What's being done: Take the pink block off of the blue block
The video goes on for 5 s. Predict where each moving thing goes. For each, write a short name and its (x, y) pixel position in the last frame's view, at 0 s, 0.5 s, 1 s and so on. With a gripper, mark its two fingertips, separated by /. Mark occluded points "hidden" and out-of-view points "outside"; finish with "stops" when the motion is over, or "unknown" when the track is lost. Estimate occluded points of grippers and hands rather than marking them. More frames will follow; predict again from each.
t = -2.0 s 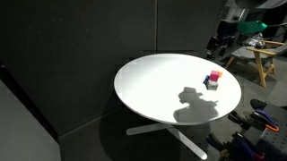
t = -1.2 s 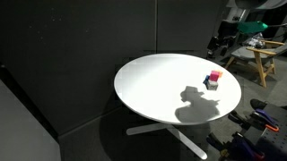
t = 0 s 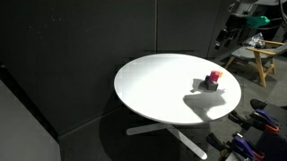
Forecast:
gripper: (225, 48)/(217, 50) (220, 52)/(212, 54) (219, 58)/(212, 61) (217, 62)/(211, 66) (217, 62)/(211, 66) (217, 63)/(211, 67) (217, 64)/(211, 68) (217, 65)/(213, 70) (216, 67)/(214, 72) (216, 69)/(214, 74) (216, 70)/(214, 75)

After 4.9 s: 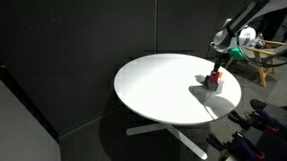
pink block: (214, 76) (214, 76) (215, 75) (216, 72) (216, 71) (215, 72) (209, 78) (203, 85) (198, 90) (195, 92) (196, 93)
gripper: (216, 70)/(214, 75) (215, 73)/(213, 77) (215, 74)/(214, 77) (217, 70)/(215, 73) (217, 67)/(216, 70) (215, 70)/(215, 73) (210, 75)/(209, 78) (203, 82)/(201, 86) (199, 88)/(197, 92) (197, 88)/(194, 91) (199, 85)/(193, 91)

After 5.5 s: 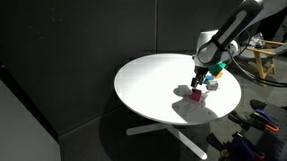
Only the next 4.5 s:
gripper: (200, 85)/(194, 90) (205, 84)/(199, 90) (207, 83)/(201, 89) (207, 83)/(201, 89) (205, 76)/(198, 82) (209, 75)/(202, 80) (220, 75)/(214, 80) (230, 73)/(225, 79) (230, 63)/(224, 69) (228, 62)/(220, 67)

